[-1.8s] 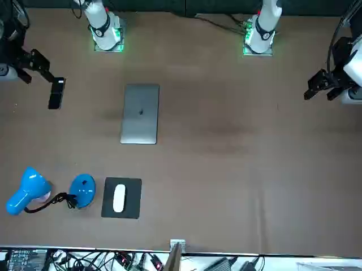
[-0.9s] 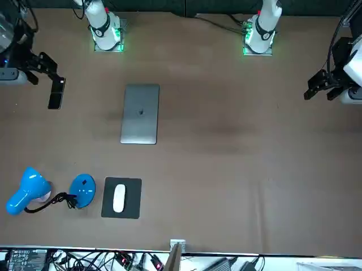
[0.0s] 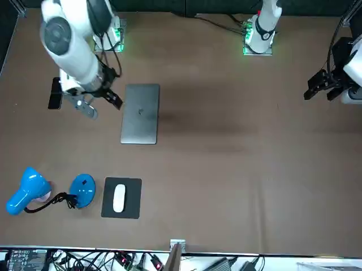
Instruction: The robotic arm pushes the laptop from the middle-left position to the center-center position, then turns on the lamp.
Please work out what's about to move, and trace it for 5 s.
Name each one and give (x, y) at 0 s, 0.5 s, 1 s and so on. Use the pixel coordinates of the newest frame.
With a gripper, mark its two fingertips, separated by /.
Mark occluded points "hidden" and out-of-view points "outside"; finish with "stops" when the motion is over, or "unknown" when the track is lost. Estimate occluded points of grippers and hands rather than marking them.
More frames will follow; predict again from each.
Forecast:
closed silver laptop: (140, 113) (140, 113) (140, 113) (140, 113) (140, 113) (140, 113) (139, 113) (134, 113) (130, 112) (129, 112) (126, 112)
left gripper: (120, 108)/(105, 106) (145, 117)/(138, 115) (158, 122)/(156, 121) (158, 124)/(156, 124) (161, 123)/(159, 123) (161, 122)/(159, 122) (156, 120)/(154, 120) (151, 120)/(149, 120) (146, 120)/(145, 120) (145, 120)/(144, 120) (143, 117)/(141, 117)

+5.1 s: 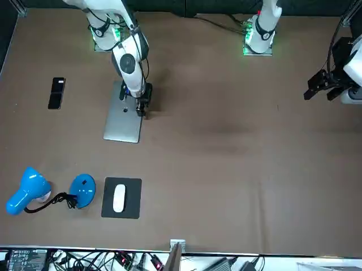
closed silver laptop: (125, 111) (118, 112) (110, 112) (107, 112) stops
left gripper: (142, 116)/(140, 116) (135, 116)/(133, 116) (127, 116)/(126, 116) (123, 115)/(122, 115) (121, 123)/(119, 123) (118, 133)/(116, 134) (114, 153)/(112, 154) (109, 166)/(107, 167) (100, 173)/(98, 174) (94, 177)/(92, 179) (91, 181)/(90, 182)

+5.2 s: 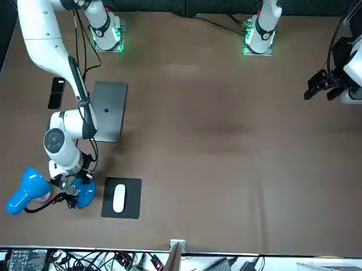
left gripper: (90, 182)/(89, 183) (89, 184)/(88, 185) (88, 184)/(87, 185) (92, 182)/(90, 183) (97, 180)/(95, 181) (102, 178)/(99, 179) (108, 165)/(102, 165) (94, 145)/(79, 144) (70, 120)/(48, 118) (61, 105)/(38, 105) (56, 94)/(32, 93)

